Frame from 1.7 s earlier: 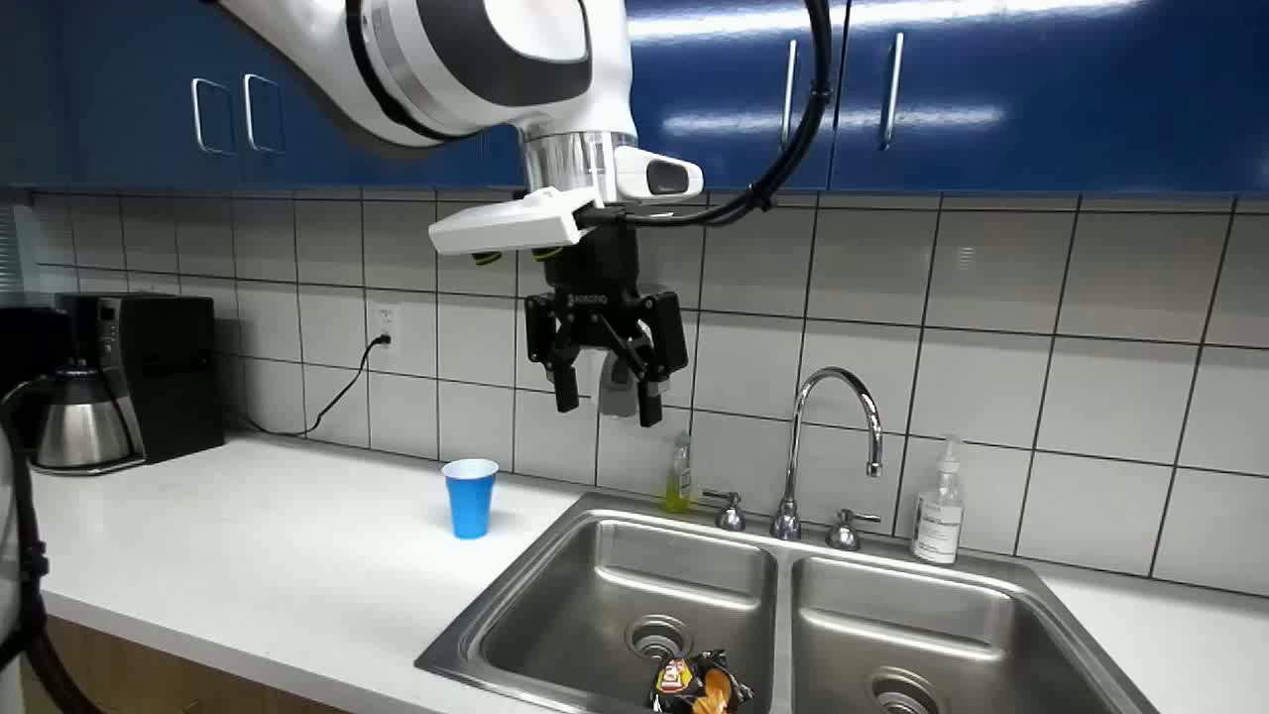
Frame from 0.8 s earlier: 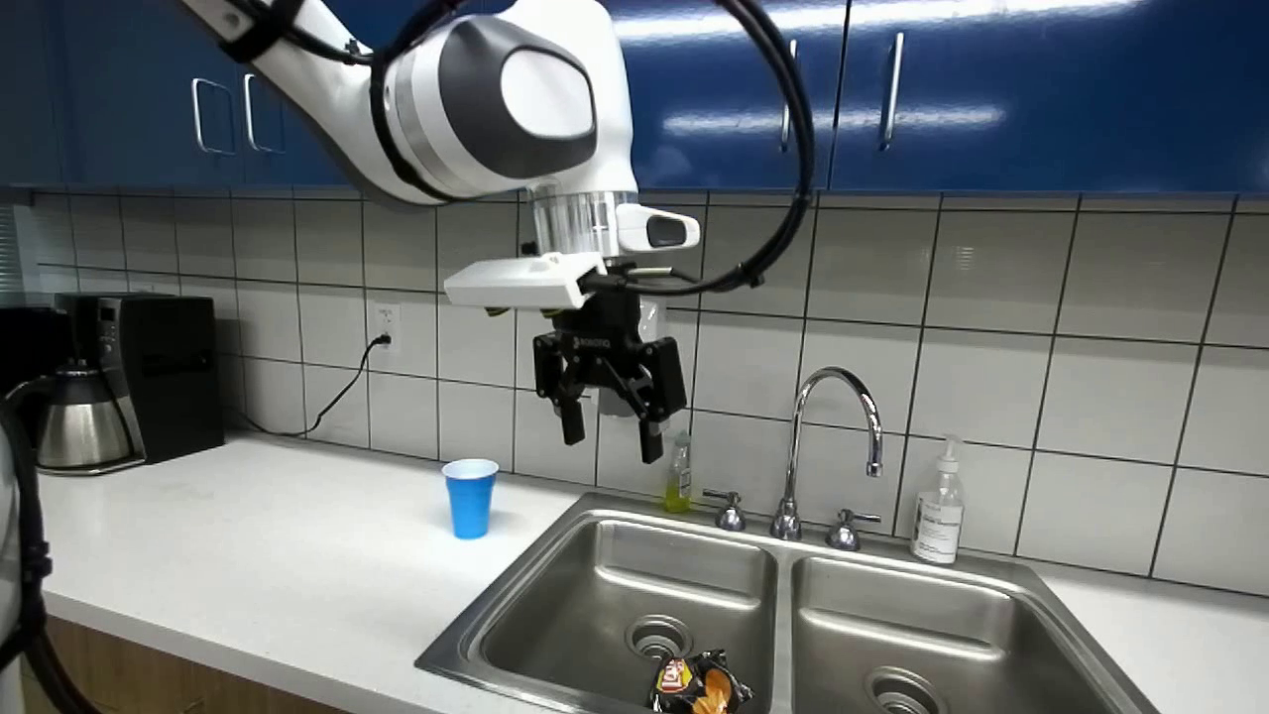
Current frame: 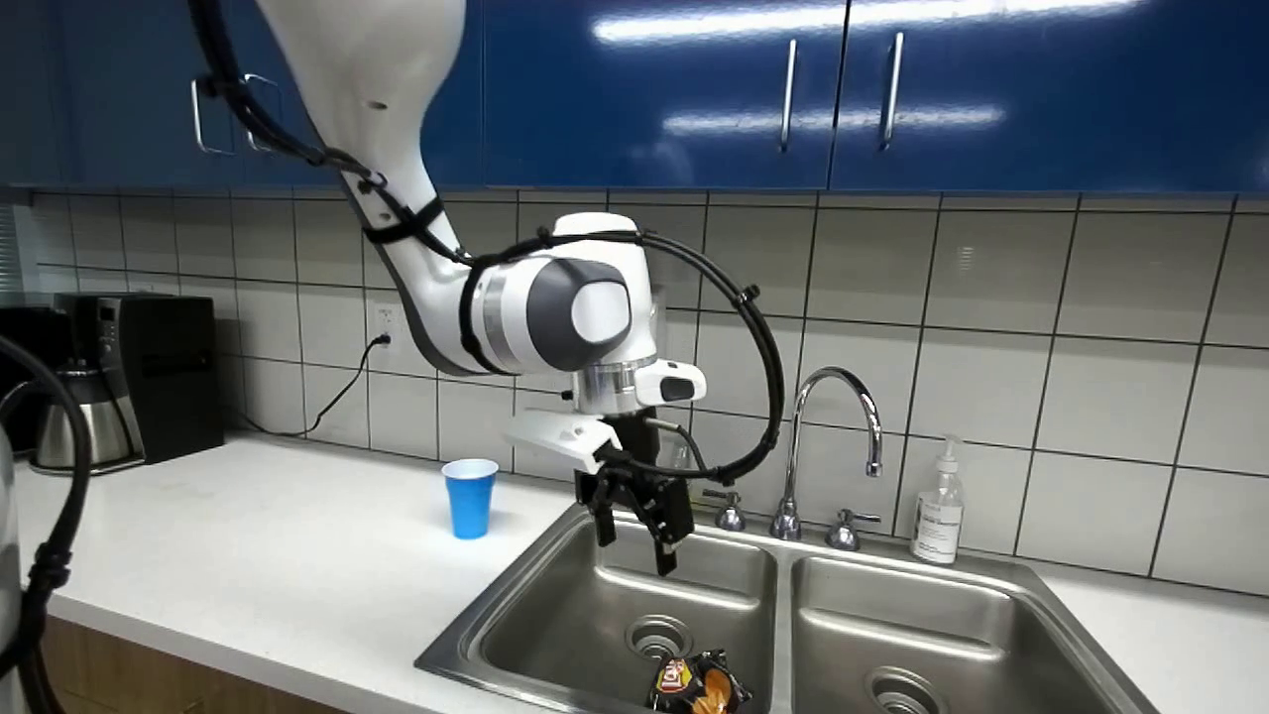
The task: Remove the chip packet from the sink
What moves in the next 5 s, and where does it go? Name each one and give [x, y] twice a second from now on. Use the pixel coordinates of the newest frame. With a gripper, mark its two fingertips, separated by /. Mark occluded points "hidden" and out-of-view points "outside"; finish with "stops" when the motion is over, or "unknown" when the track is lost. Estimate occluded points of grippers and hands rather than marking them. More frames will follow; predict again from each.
gripper: [668, 568]/[609, 545] [707, 612]/[653, 588] [713, 631]/[664, 608] [712, 636]/[663, 613] [711, 639]/[663, 616] [711, 657]/[663, 633] [703, 664]/[658, 642] [713, 675]/[669, 653] [724, 686]/[681, 663] [718, 688]/[692, 674] [707, 679]/[704, 678]

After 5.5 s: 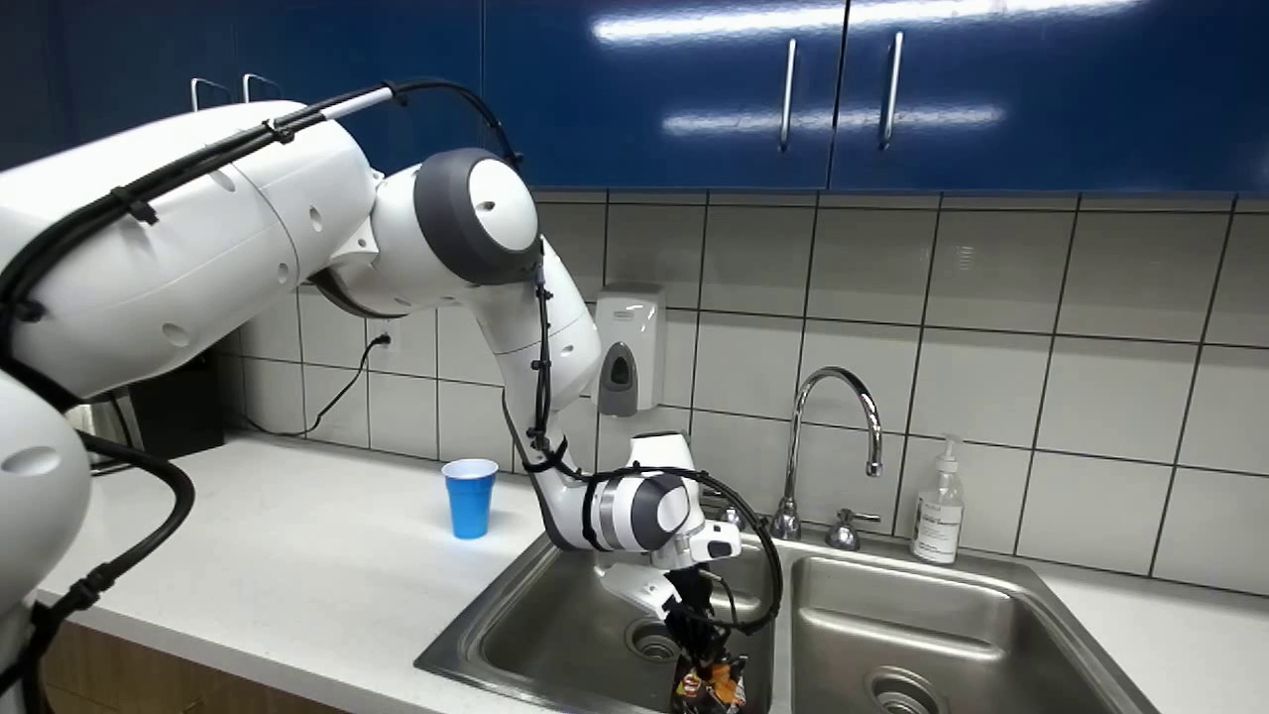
black and orange chip packet: [708, 694] [704, 664] [701, 635] [688, 609] [640, 600] [591, 590] [537, 582] [480, 577] [463, 569] [455, 567] [438, 574]
gripper: [706, 679]/[705, 678] [709, 656]/[708, 656] [707, 617]/[706, 616] [691, 598]/[690, 597] [668, 578]/[667, 578] [605, 569]/[603, 569] [534, 567]/[532, 568] [474, 560]/[472, 560] [452, 550]/[450, 551] [453, 550]/[450, 551] [437, 562]/[435, 562]

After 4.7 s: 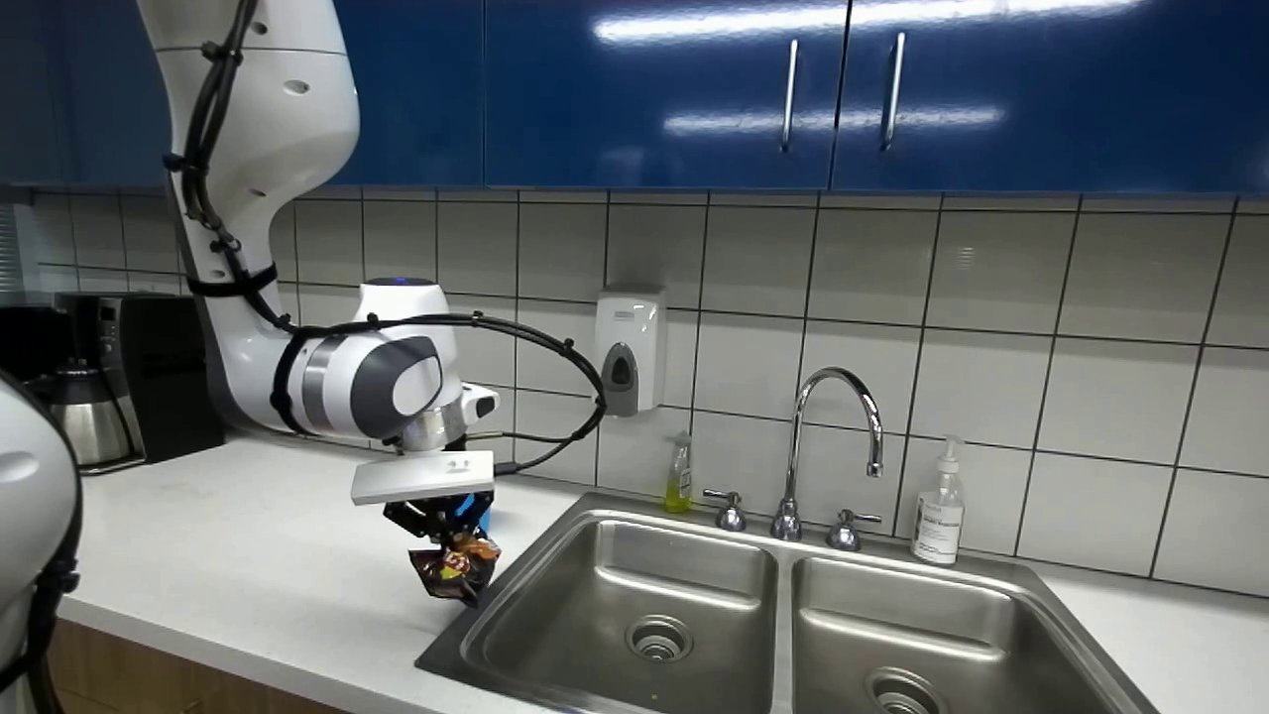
black and orange chip packet: [454, 567] [430, 577] [404, 575] [404, 581] stops
gripper: [451, 554]/[449, 554] [426, 562]/[424, 562] [400, 561]/[398, 561] [393, 577]/[391, 578] [405, 575]/[377, 583] [424, 560]/[359, 578] [434, 545]/[366, 561] [435, 553]/[365, 560] [435, 556]/[366, 556] [423, 574]/[349, 571] [423, 572]/[349, 568]

